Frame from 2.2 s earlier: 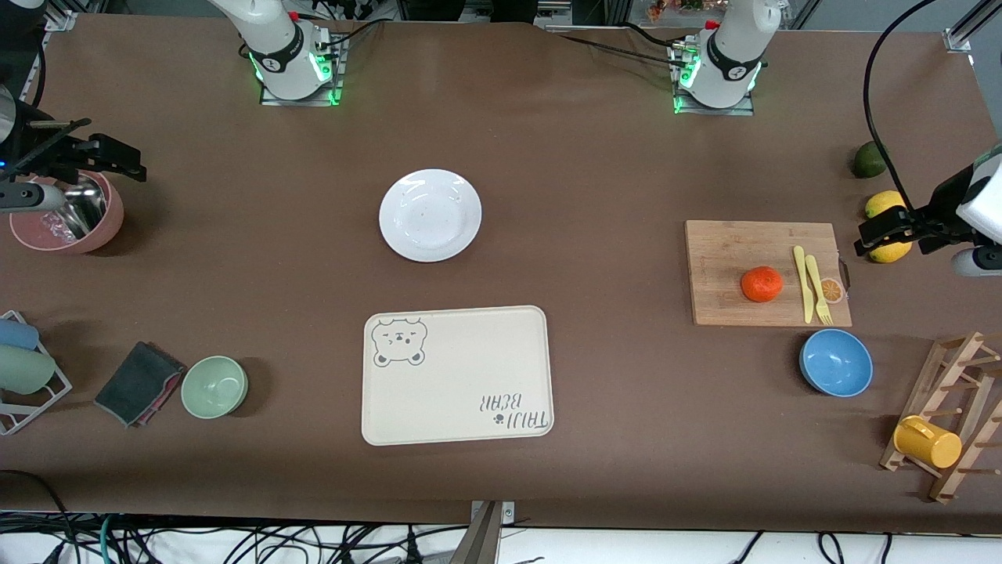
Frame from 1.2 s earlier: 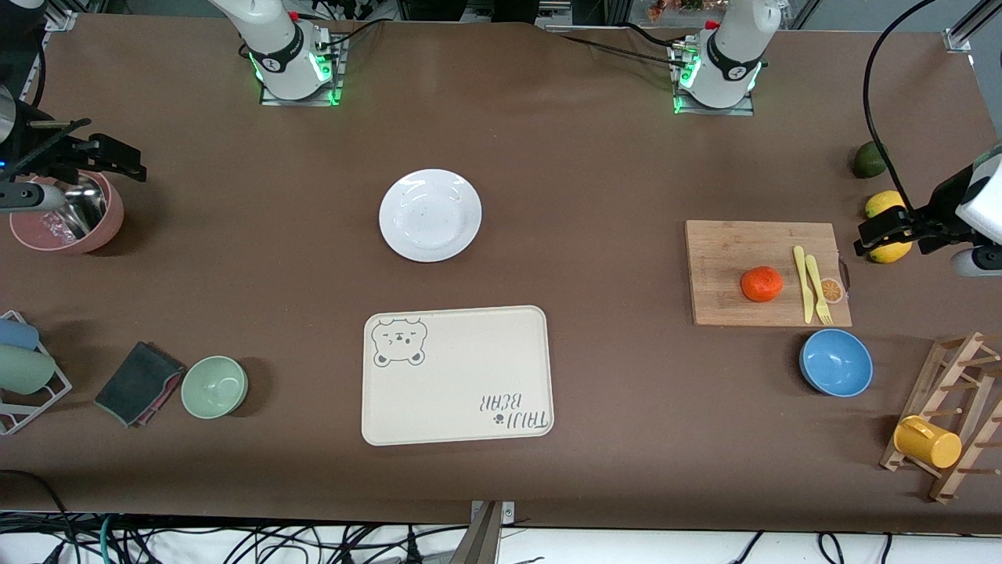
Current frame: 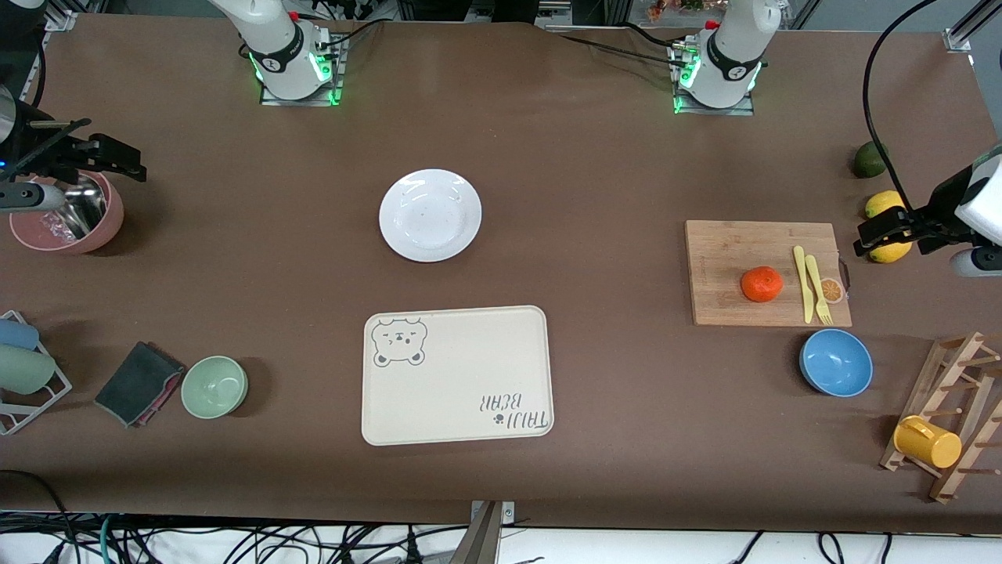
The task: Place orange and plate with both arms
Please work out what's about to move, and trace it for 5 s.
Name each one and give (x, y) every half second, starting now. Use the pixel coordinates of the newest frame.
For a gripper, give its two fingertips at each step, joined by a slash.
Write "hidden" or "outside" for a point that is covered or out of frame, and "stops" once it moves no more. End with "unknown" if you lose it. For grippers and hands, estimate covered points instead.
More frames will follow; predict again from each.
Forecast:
orange: (761, 284) (761, 284) (761, 284) (761, 284) (761, 284) (761, 284) (761, 284) (761, 284) (761, 284) (745, 280) (639, 234)
robot's left gripper: (858, 249)/(918, 248) (858, 249)/(918, 248) (858, 249)/(918, 247) (857, 246)/(916, 245) (854, 248)/(912, 246) (801, 270)/(851, 268) (762, 286)/(806, 284) (749, 277)/(790, 275) (742, 278)/(781, 277) (738, 282)/(767, 281) (648, 278)/(679, 269)

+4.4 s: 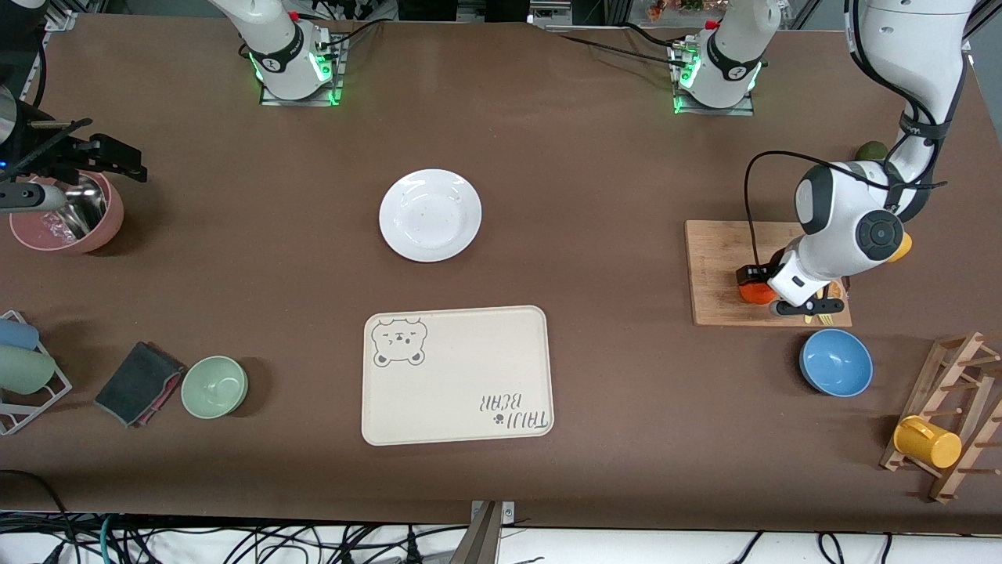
orange: (759, 287) (653, 241) (547, 195) (468, 168) (439, 186) (428, 193) stops
robot's left gripper: (742, 281)/(771, 279) (668, 285)/(698, 277) (528, 204)/(559, 194) (443, 153)/(475, 145) (422, 195)/(450, 186) (417, 203)/(450, 193) (413, 203)/(453, 189) (436, 182)/(479, 165) (468, 215)/(513, 196) (543, 271)/(591, 258) (657, 302)/(708, 301)
robot's right gripper: (80, 179)/(142, 176) (80, 179)/(141, 176) (79, 179)/(141, 176) (79, 179)/(141, 176) (79, 179)/(141, 176) (79, 179)/(141, 176) (78, 180)/(139, 178) (74, 180)/(135, 178) (66, 181)/(126, 181) (100, 215)/(155, 214) (103, 220)/(158, 218)

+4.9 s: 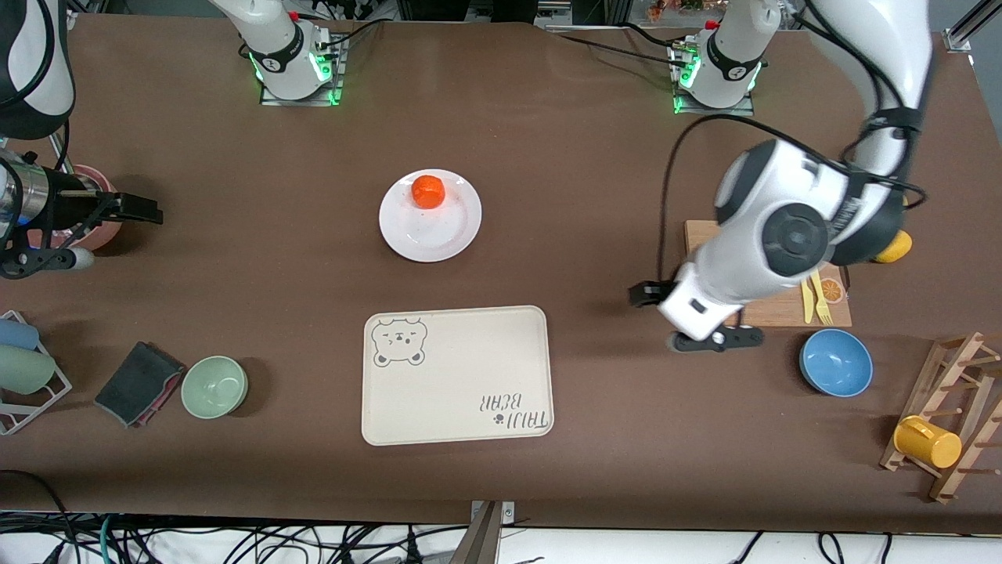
robot's left gripper: (638, 300)/(689, 297) (741, 304)/(793, 308) (814, 272)/(873, 282) (846, 212)/(912, 221) (859, 201)/(924, 207) (861, 205)/(925, 210) (862, 209)/(926, 214) (891, 195)/(953, 196) (899, 182)/(962, 184) (904, 160)/(969, 163) (907, 144)/(974, 147)
robot's right gripper: (103, 220)/(158, 218) (108, 221)/(162, 217) (156, 228)/(200, 222) (253, 236)/(284, 227) (315, 221)/(341, 209) (344, 214)/(363, 196) (367, 219)/(386, 202) (376, 219)/(394, 205) (383, 218)/(398, 206) (389, 216)/(401, 207) (394, 215)/(400, 210)

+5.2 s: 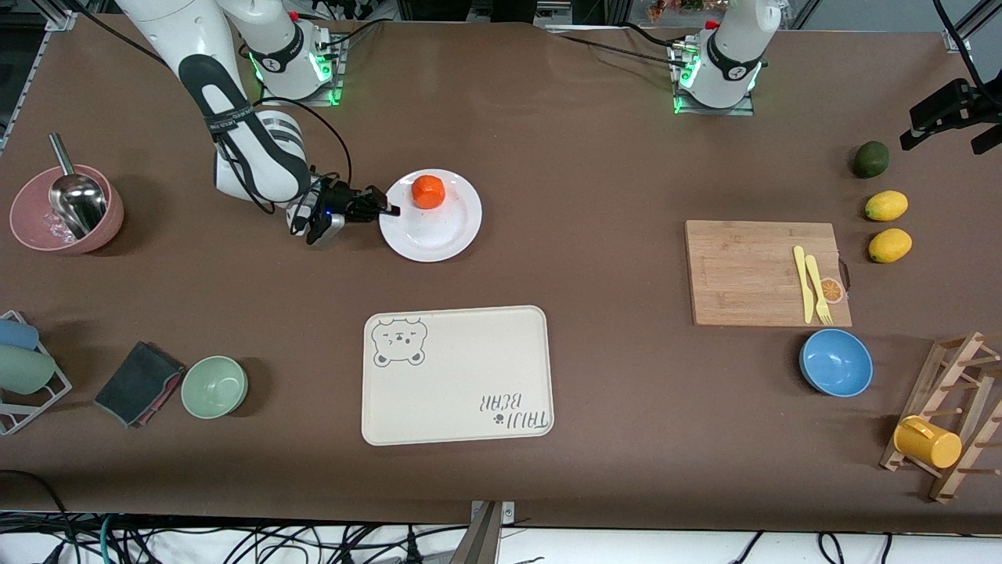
orange: (427, 191) (428, 192) (439, 216) (456, 259) (455, 346) (435, 384) (425, 372) stops
white plate: (431, 215) (432, 216) (436, 240) (443, 284) (442, 338) (443, 360) stops
robot's left gripper: (905, 144)/(972, 147) (902, 157)/(966, 160) (897, 171)/(961, 174) (897, 172)/(962, 175) (898, 172)/(962, 175) (897, 172)/(961, 176) (894, 172)/(958, 176) (883, 172)/(948, 177) (887, 160)/(952, 164) (908, 154)/(972, 155) (909, 153)/(973, 154)
robot's right gripper: (395, 214)/(400, 211) (398, 214)/(399, 213) (402, 229)/(403, 229) (406, 275)/(407, 275) (406, 331)/(407, 332) (410, 346)/(411, 346) (410, 350)/(412, 350) (385, 359)/(400, 355) (330, 348)/(355, 334) (242, 296)/(283, 279) (150, 242)/(204, 231)

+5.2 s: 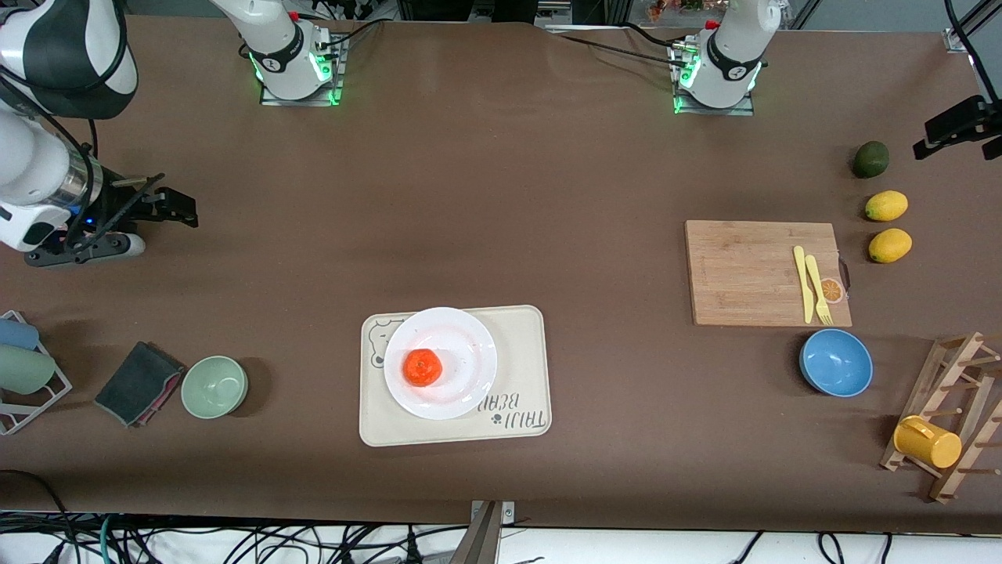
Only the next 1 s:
robot's left gripper: (919, 152)/(984, 152) (940, 128)/outside (912, 150)/(973, 145)
robot's right gripper: (138, 231)/(192, 222) (129, 219)/(184, 211) (95, 192)/(155, 184)

